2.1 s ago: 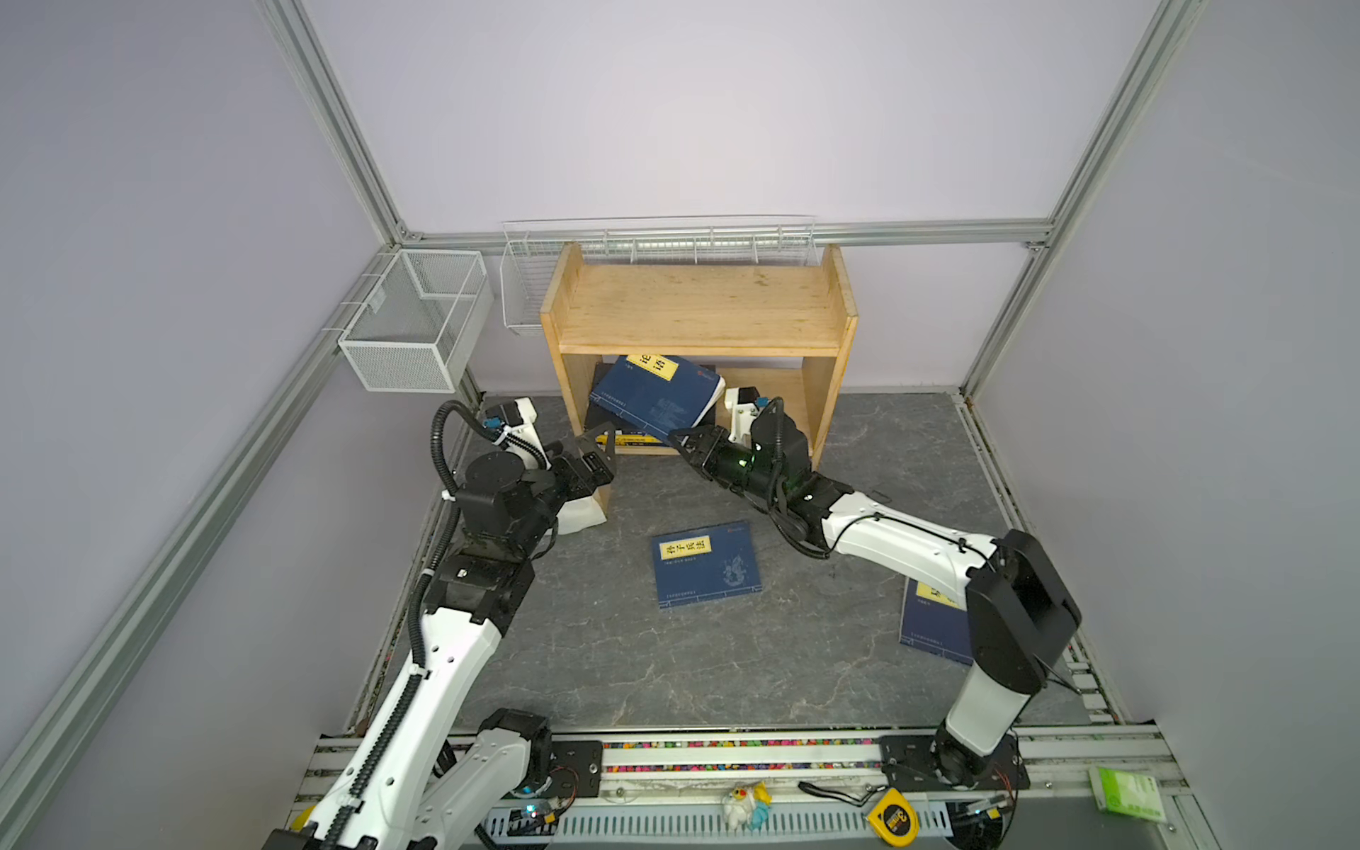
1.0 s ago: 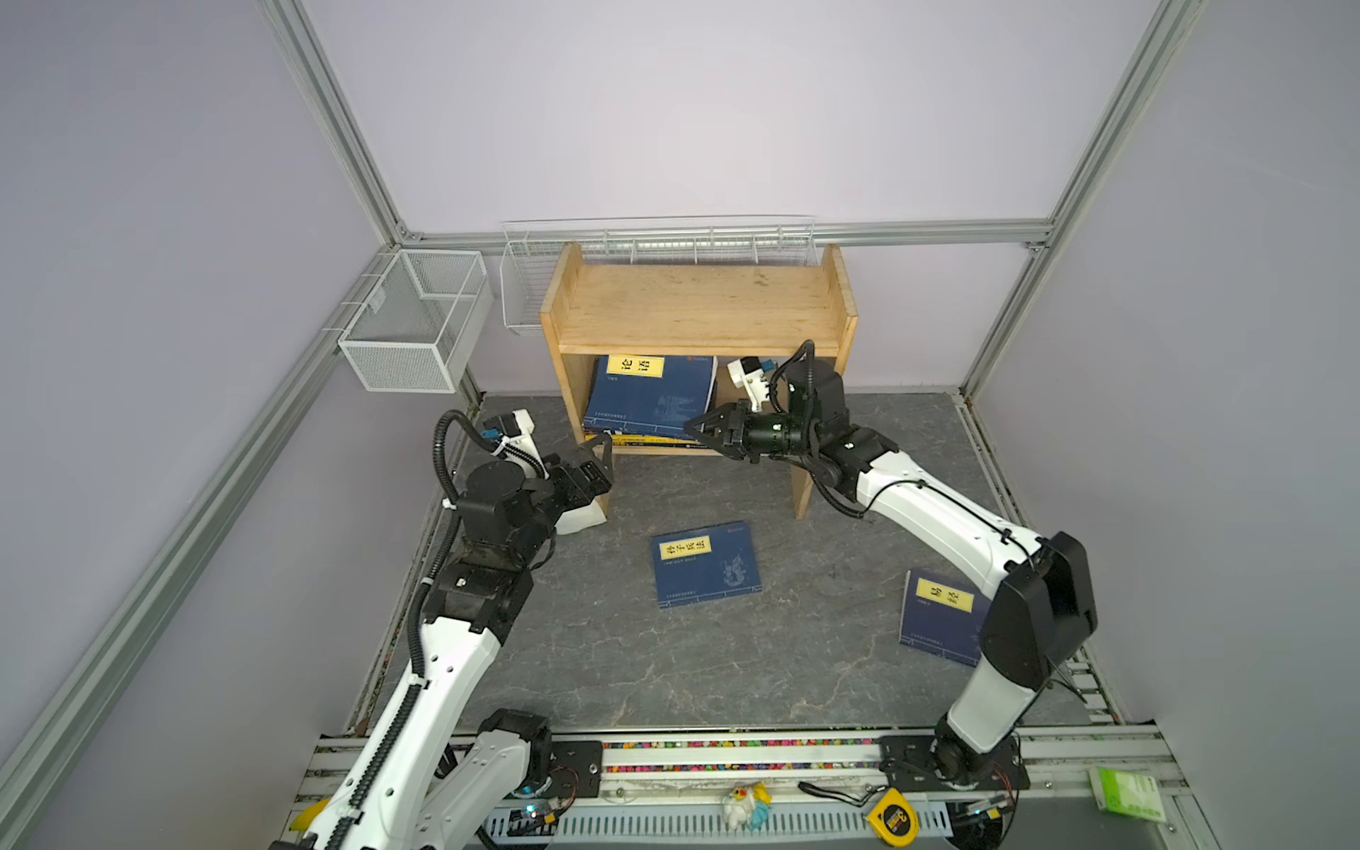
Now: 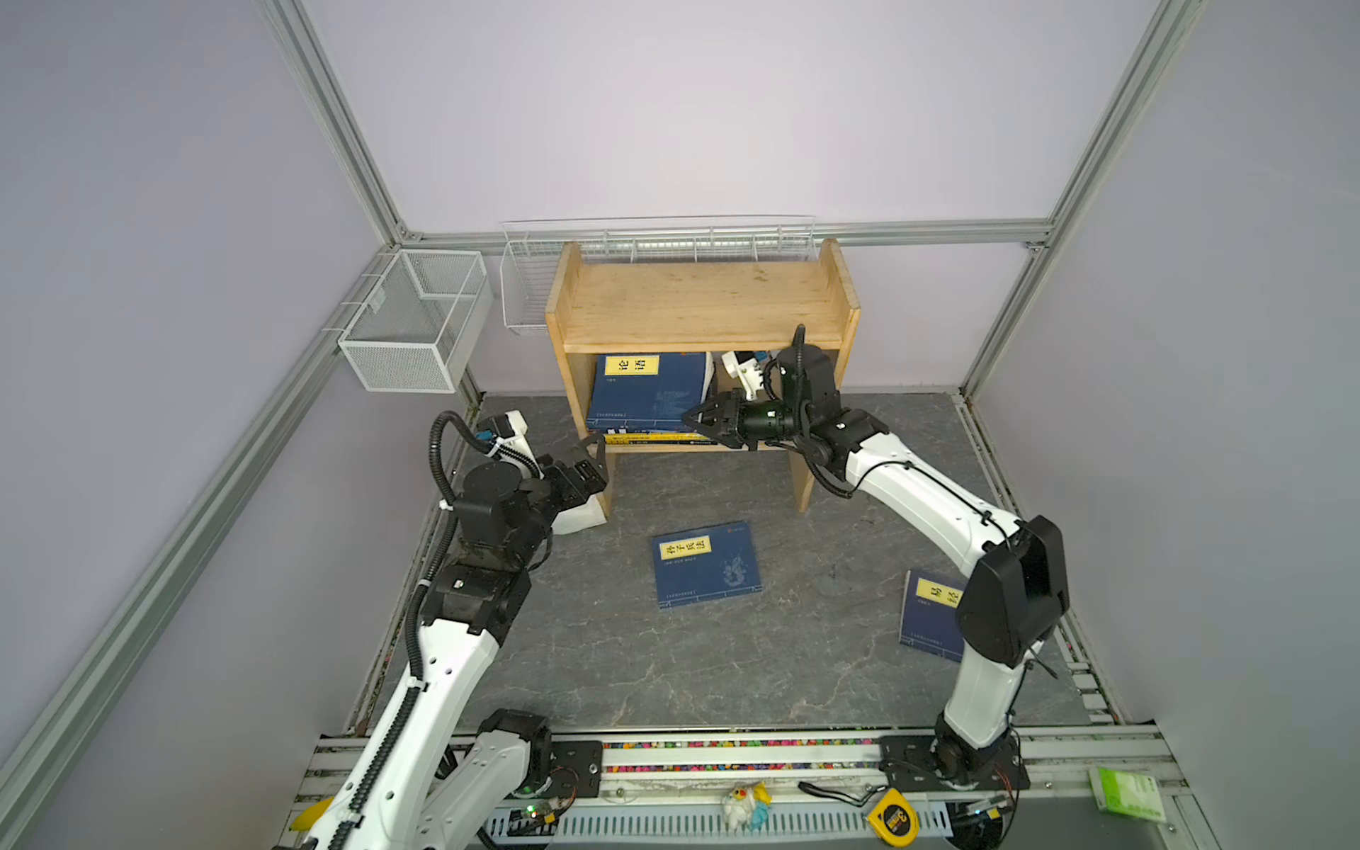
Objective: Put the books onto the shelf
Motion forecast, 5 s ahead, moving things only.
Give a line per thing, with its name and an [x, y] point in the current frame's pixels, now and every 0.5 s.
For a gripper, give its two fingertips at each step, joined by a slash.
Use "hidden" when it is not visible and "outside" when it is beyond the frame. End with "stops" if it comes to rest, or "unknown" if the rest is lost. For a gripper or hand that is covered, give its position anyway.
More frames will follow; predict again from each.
left gripper: [601, 433]/[606, 463] [601, 433]/[606, 463] [601, 433]/[605, 463] [599, 433]/[603, 463] [597, 436]/[603, 464] [602, 433]/[607, 462] [623, 424]/[624, 449] [626, 414]/[629, 440] [629, 407]/[633, 433] stops

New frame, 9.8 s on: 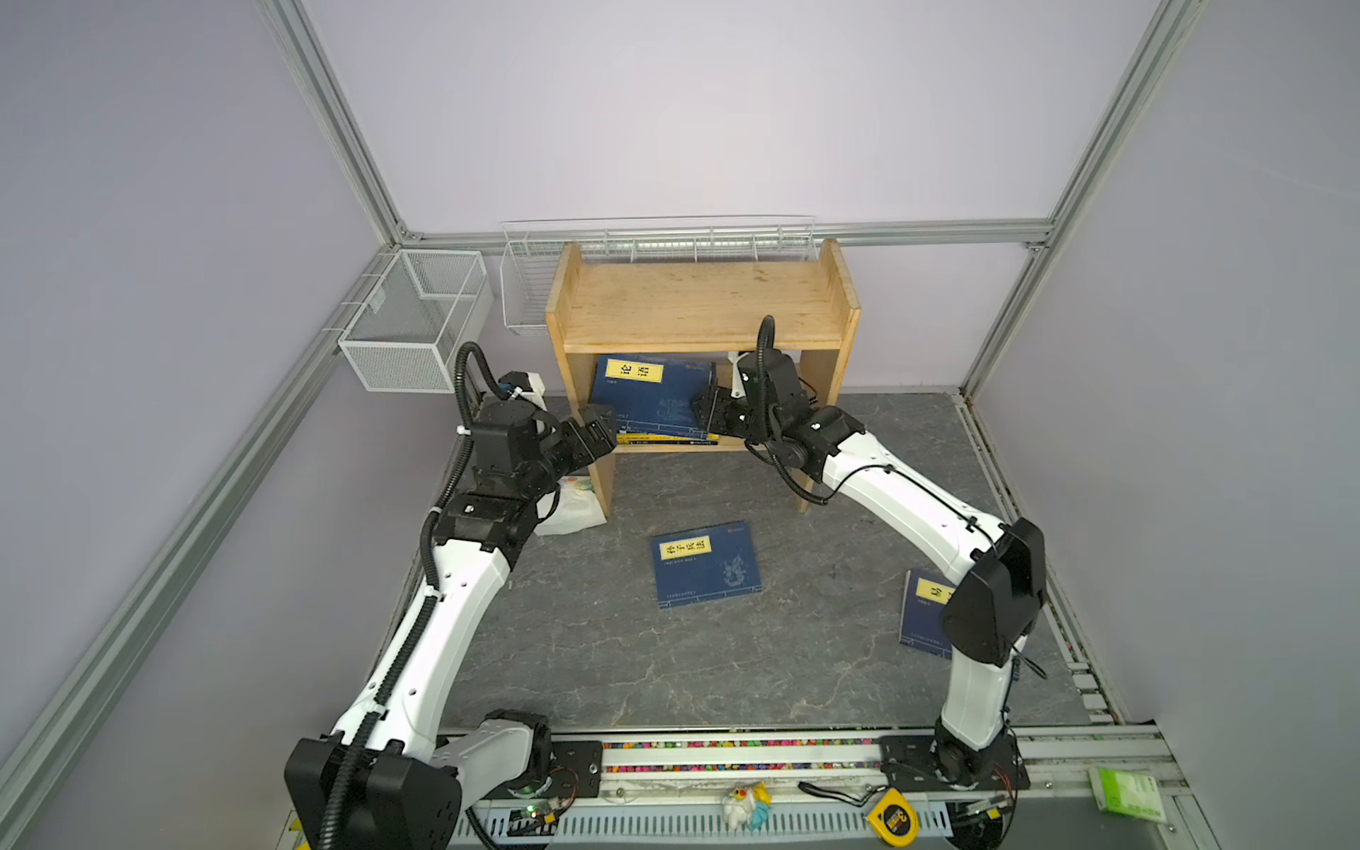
blue book with yellow label and white drawing: [706, 563] [706, 563] [706, 563] [706, 563] [706, 563] [706, 563] [706, 563] [699, 560] [688, 546] stops
left gripper: [610, 404]/[620, 427] [610, 404]/[620, 425] [611, 411]/[621, 429] [612, 418]/[622, 432] [623, 463]/[632, 477] [641, 533]/[646, 551] [661, 557]/[661, 578] [669, 553]/[672, 574] [674, 540]/[676, 561] [669, 533]/[672, 557] [661, 538]/[663, 559]
right gripper: [688, 397]/[693, 412] [684, 397]/[688, 412] [681, 394]/[685, 410] [677, 390]/[681, 407] [697, 437]/[701, 454] [732, 516]/[736, 533] [737, 557]/[740, 573] [723, 557]/[725, 573] [714, 540]/[718, 557] stops

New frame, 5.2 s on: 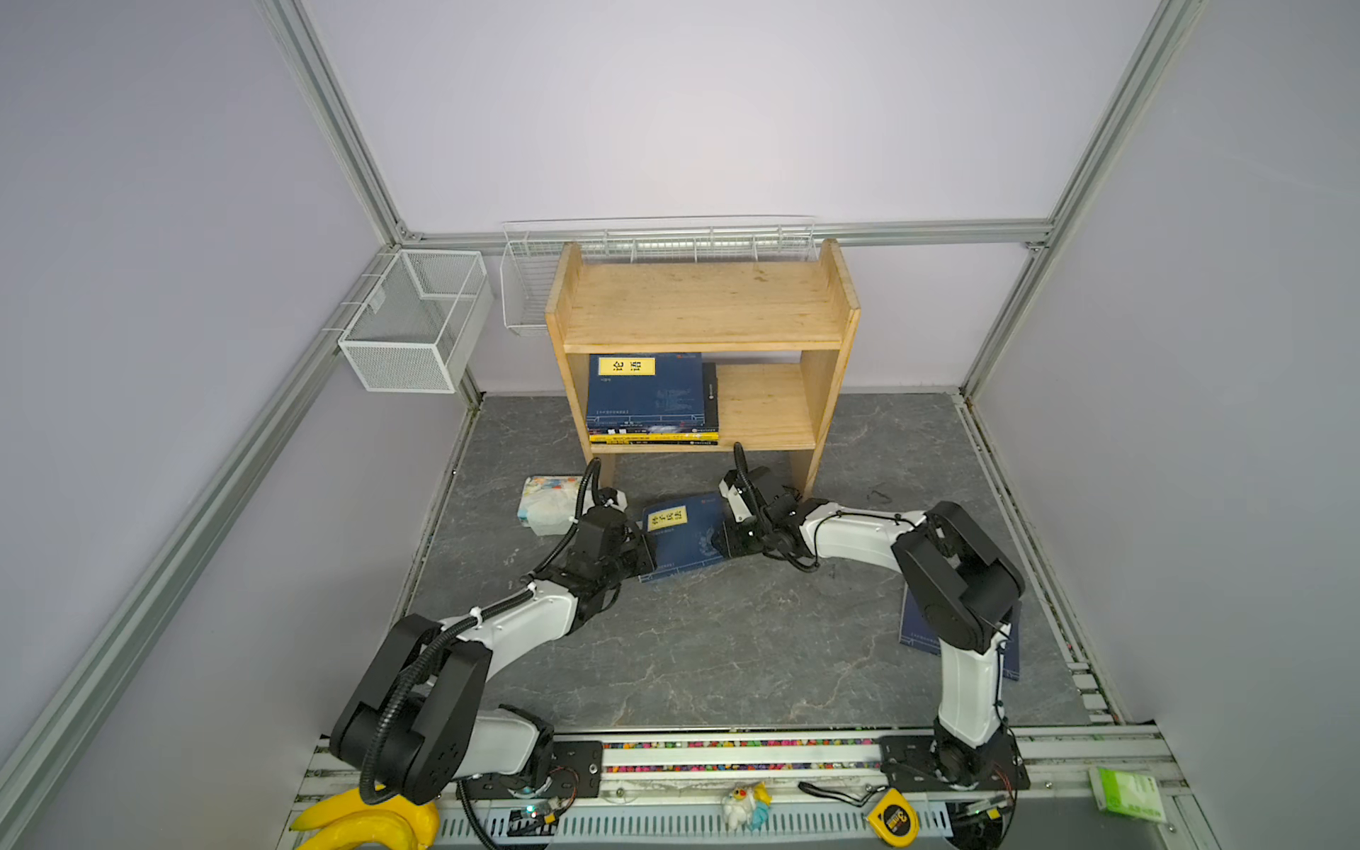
blue book with yellow label and white drawing: [686, 535] [681, 522] [679, 507] [683, 498] [690, 492] [700, 468] [716, 417] [717, 398] [716, 394] [708, 403] [698, 419]
left gripper: [655, 538]/[657, 559] [644, 526]/[648, 549] [642, 512]/[642, 534] [646, 501]/[641, 521] [645, 497]/[641, 518] [645, 480]/[642, 507] [654, 442]/[648, 472] [687, 424]/[680, 444] [705, 426]/[701, 436] [698, 429]/[694, 438] [680, 434]/[678, 443]
right gripper: [712, 533]/[716, 548] [721, 517]/[723, 532] [722, 510]/[726, 523] [723, 502]/[726, 513] [732, 487]/[734, 496] [748, 459]/[750, 468] [768, 409]/[770, 417] [768, 387]/[769, 395] [768, 385]/[769, 394] [763, 405]/[765, 414] [753, 441]/[755, 449]

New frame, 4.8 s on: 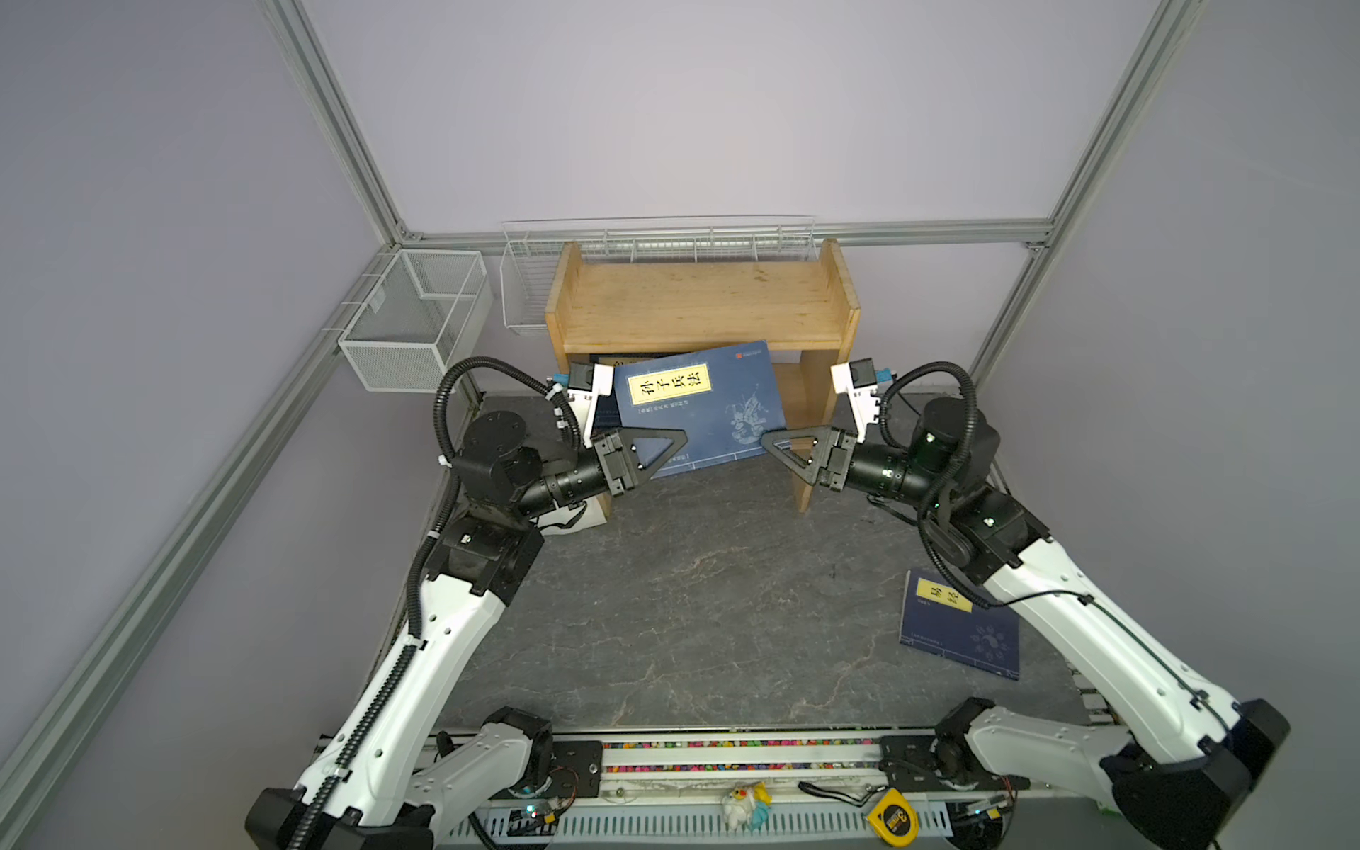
blue book with yellow label and white drawing: [701, 410] [691, 438] [680, 465] [652, 433] [655, 389] [646, 378] stops
left gripper: [686, 433]/[684, 442] [668, 436]/[665, 446] [650, 438]/[646, 450] [555, 463]/[563, 497] [557, 450]/[565, 489] [574, 459]/[580, 495] [581, 450]/[591, 483] [584, 433]/[595, 468] [584, 421]/[592, 455] [584, 409]/[594, 441] [590, 398]/[605, 426]
right gripper: [759, 433]/[761, 442] [741, 456]/[743, 464] [722, 478]/[725, 487] [688, 446]/[691, 455] [693, 402]/[695, 410] [680, 387]/[682, 395] stops

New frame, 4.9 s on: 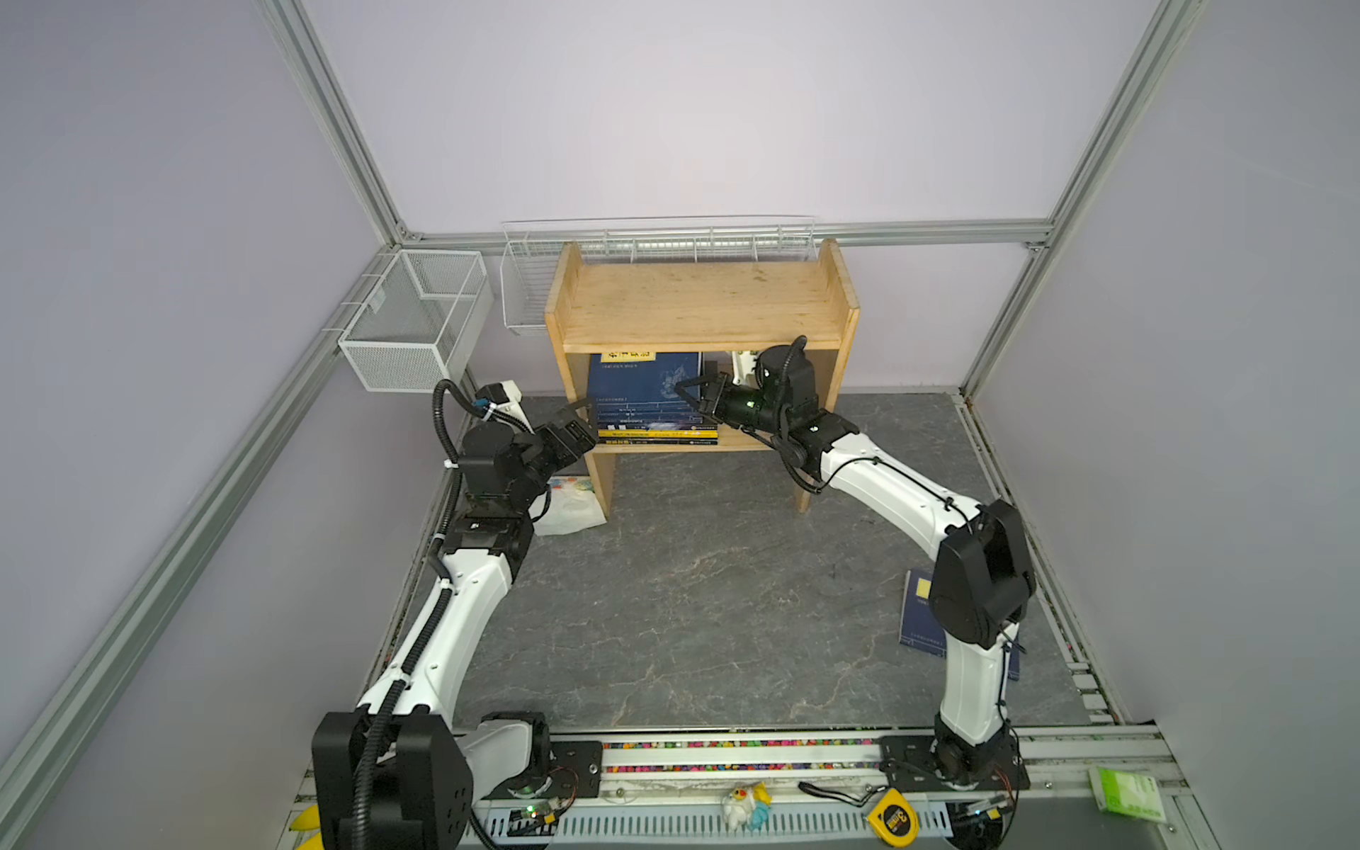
left gripper: [587, 399]/[601, 429] [601, 391]/[618, 414] [603, 391]/[620, 416] [602, 391]/[619, 416] [601, 391]/[618, 416] [605, 393]/[620, 418] [606, 395]/[622, 417] [603, 394]/[619, 415] [599, 394]/[614, 417] [606, 444]/[616, 471] [681, 514]/[682, 535]
right gripper: [674, 382]/[676, 391] [674, 382]/[676, 391] [674, 382]/[676, 393] [700, 386]/[701, 402] [703, 399]/[704, 416] [692, 413]/[696, 427] [691, 412]/[697, 424] [693, 408]/[701, 423] [699, 414]/[707, 428] [732, 448]/[740, 465] [852, 514]/[866, 531]

